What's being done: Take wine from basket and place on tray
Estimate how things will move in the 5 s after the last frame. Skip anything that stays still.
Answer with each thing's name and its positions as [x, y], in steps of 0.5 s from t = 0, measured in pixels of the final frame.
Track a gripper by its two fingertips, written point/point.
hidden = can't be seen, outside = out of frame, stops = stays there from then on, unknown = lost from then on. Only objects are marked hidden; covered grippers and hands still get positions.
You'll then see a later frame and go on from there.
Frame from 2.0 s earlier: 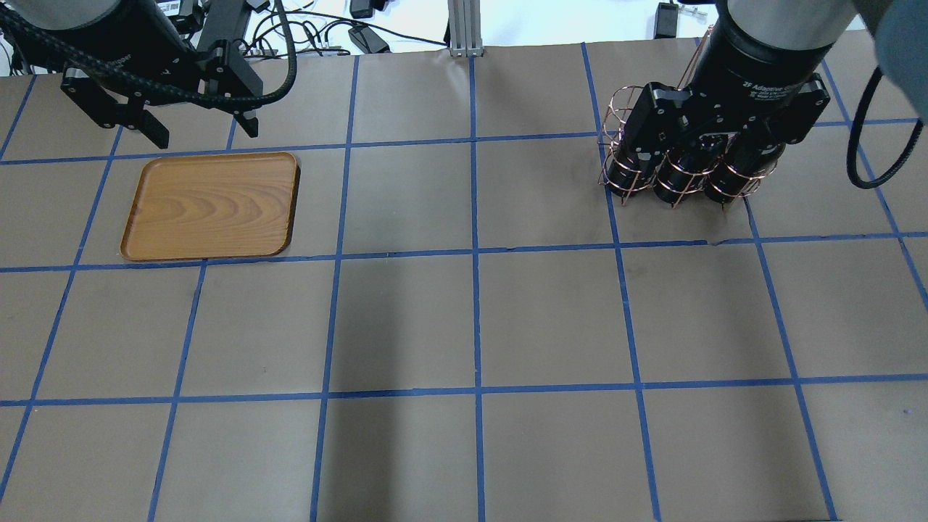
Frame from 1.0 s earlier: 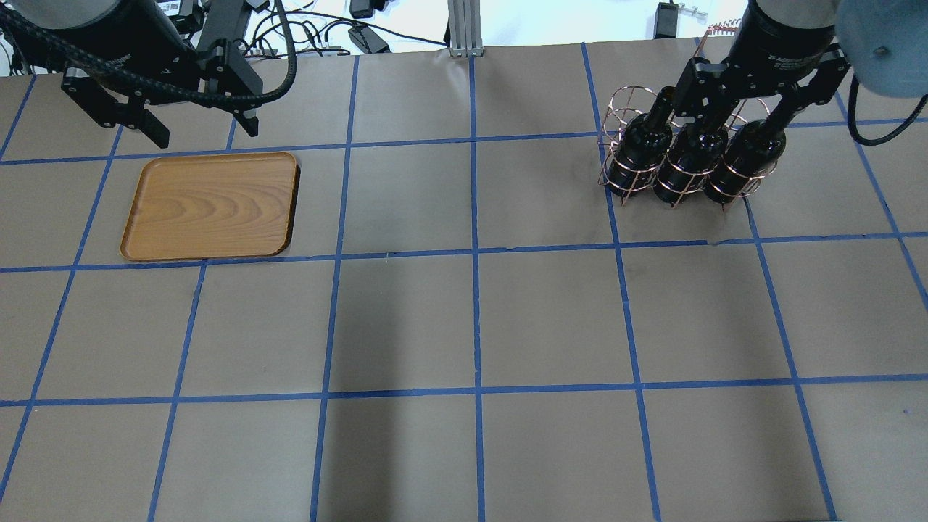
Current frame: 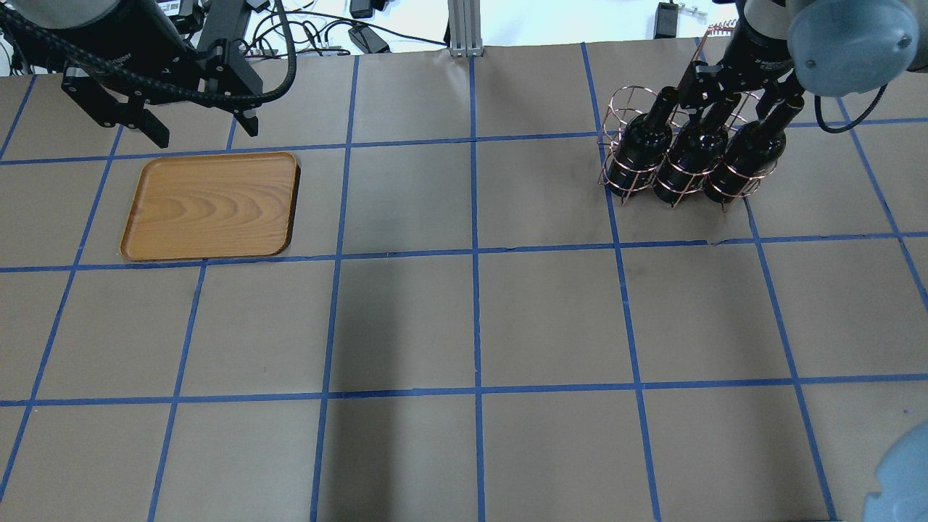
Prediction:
dark wine bottle: [695, 152] [695, 152] [695, 152] [695, 152] [695, 152] [696, 147] [700, 139] [710, 120] [634, 147] [549, 191] [464, 235]
robot's right gripper: [698, 117]/[762, 111] [692, 110]/[753, 107] [695, 103]/[755, 101] [697, 109]/[747, 108] [700, 112]/[741, 111] [712, 118]/[734, 117] [721, 95]/[743, 95] [760, 61]/[787, 59] [638, 95]/[667, 95] [460, 173]/[486, 175] [386, 221]/[410, 221]

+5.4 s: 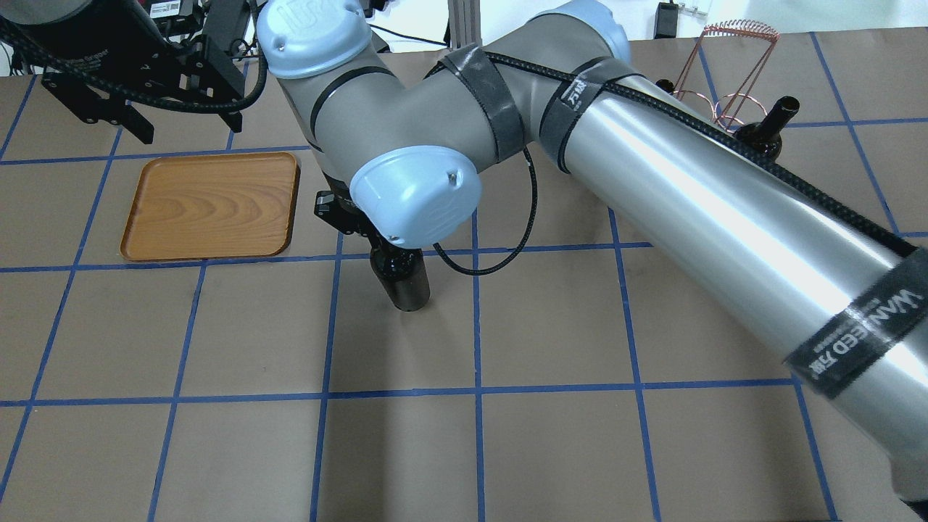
dark wine bottle: [399, 268] [401, 272] [403, 276] [406, 279] [406, 280] [406, 280] [407, 280] [407, 280] [370, 231] [289, 189] [208, 171]
robot's left gripper: [153, 136]/[235, 125] [152, 136]/[234, 125] [154, 136]/[235, 125] [189, 132]/[266, 119] [311, 200]/[382, 185] [358, 253]/[423, 241] [371, 247]/[412, 242] [379, 244]/[409, 240] [355, 213]/[379, 210] [251, 134]/[274, 132] [131, 131]/[152, 132]
robot's right gripper: [382, 238]/[405, 238] [387, 247]/[409, 247] [380, 216]/[439, 218] [506, 137]/[577, 131] [653, 98]/[729, 89] [663, 110]/[742, 101] [651, 118]/[730, 109] [651, 124]/[729, 115] [650, 127]/[728, 117] stops

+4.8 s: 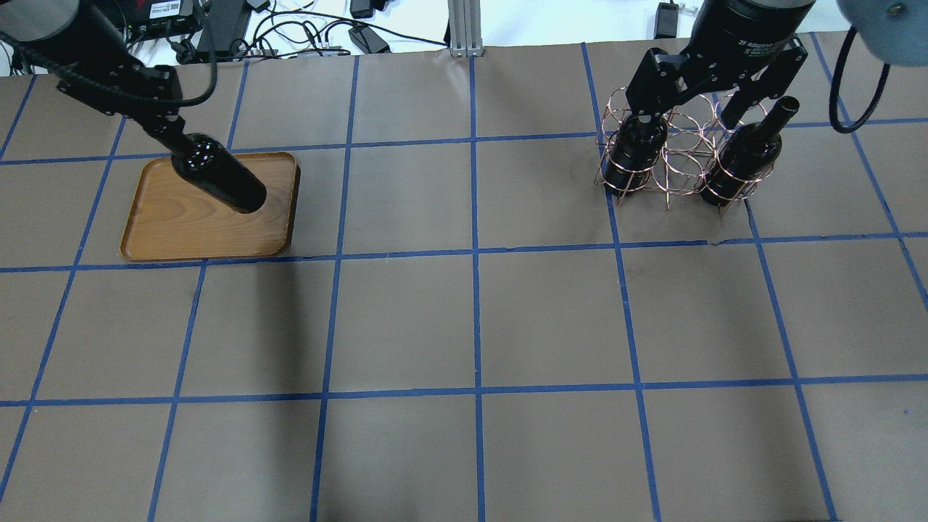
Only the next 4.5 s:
dark wine bottle: [213, 170] [198, 172] [184, 175] stops
robot's left gripper: [159, 128]/[181, 128] [120, 128]/[140, 130] [122, 134]/[142, 136] [115, 131]/[146, 134] [78, 112]/[142, 118] [128, 133]/[209, 135] [208, 169]/[289, 167] stops
robot's right gripper: [646, 131]/[724, 123] [651, 137]/[730, 128] [663, 154]/[744, 143] stops

